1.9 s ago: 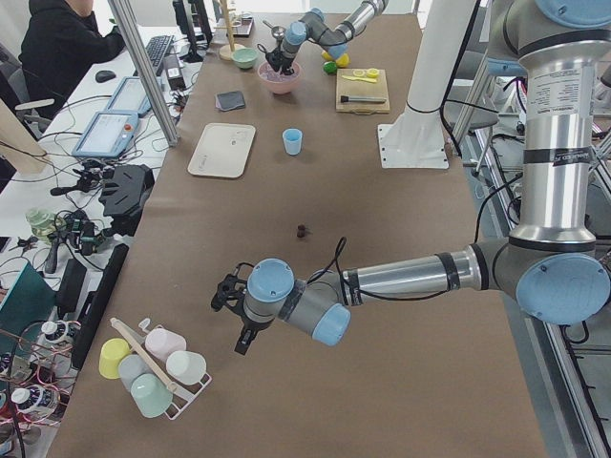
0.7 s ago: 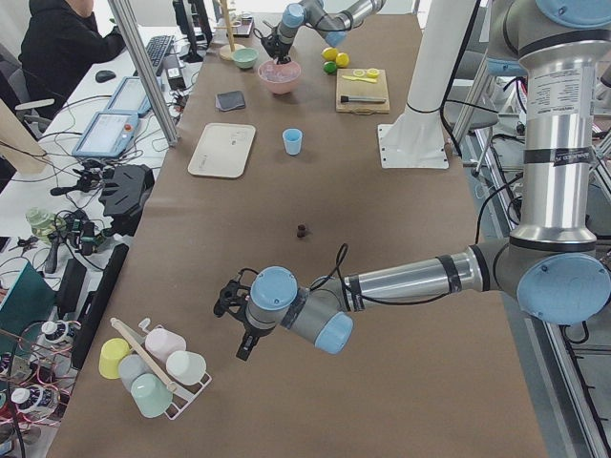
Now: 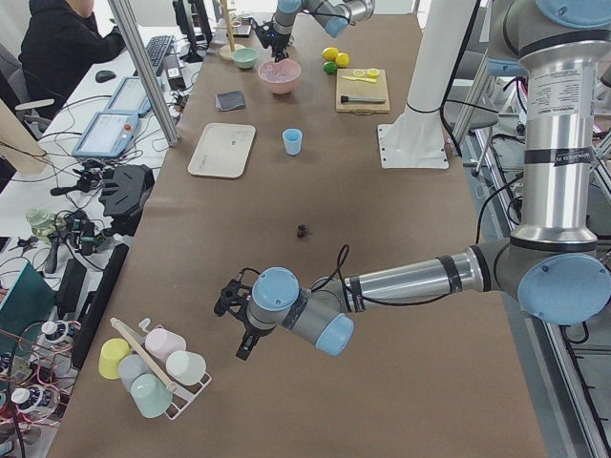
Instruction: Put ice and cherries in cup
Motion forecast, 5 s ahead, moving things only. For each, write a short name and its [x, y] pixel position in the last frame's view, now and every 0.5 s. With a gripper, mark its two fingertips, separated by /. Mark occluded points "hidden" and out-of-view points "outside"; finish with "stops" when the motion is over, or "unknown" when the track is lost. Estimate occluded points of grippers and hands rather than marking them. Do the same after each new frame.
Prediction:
clear ice cube: [277, 64] [279, 95] [282, 123] [287, 126] [292, 130] [295, 133] hidden hidden hidden hidden hidden
left gripper: [242, 360]/[243, 354] [239, 358]/[241, 352] [237, 357]/[240, 351] [236, 356]/[239, 350] [236, 355]/[239, 349] [233, 345]/[235, 340] [224, 323]/[227, 317] [235, 290]/[238, 284] [254, 253]/[256, 248] [269, 229]/[271, 224] [277, 235]/[278, 230]
right gripper: [275, 62]/[279, 62] [277, 93]/[281, 93] [280, 122]/[284, 122] [285, 125]/[289, 125] [290, 129]/[294, 129] [291, 130]/[295, 129] [285, 124]/[289, 123] outside outside outside outside

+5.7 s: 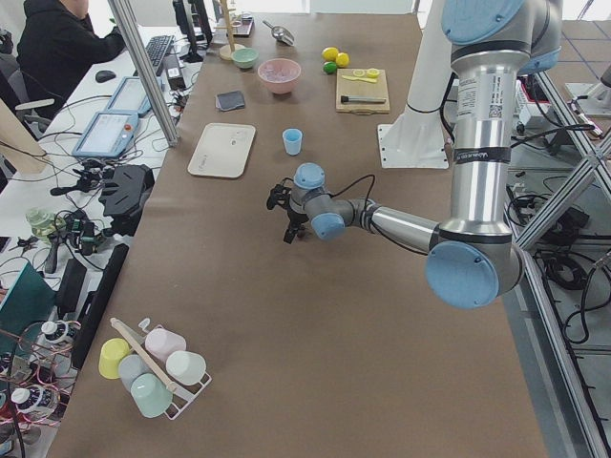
dark red cherries: [302, 231] [302, 231] [302, 231] [302, 231] [296, 187] [291, 144] [290, 125] [294, 126] hidden hidden hidden
left gripper: [287, 243]/[289, 238] [293, 242]/[295, 237] [295, 238]/[298, 233] [297, 233]/[301, 230] [292, 188]/[296, 186] [288, 144]/[291, 142] [287, 124]/[290, 122] [291, 125]/[294, 123] [280, 139]/[281, 136] [260, 160]/[259, 157] [241, 181]/[236, 177]

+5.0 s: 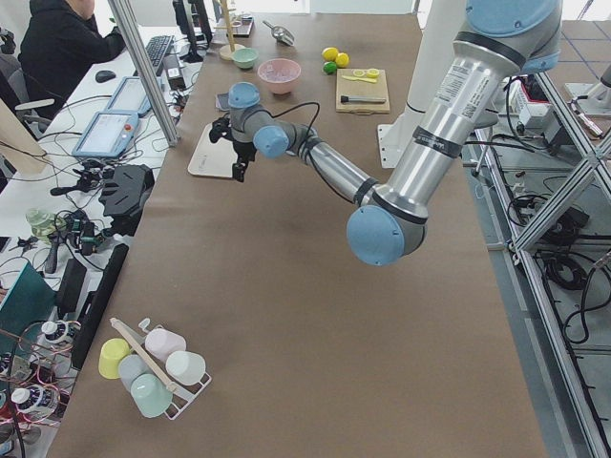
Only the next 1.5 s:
left gripper: [240, 182]/[235, 178] [234, 225]/[227, 222] [228, 268]/[219, 265] [223, 300]/[213, 296]

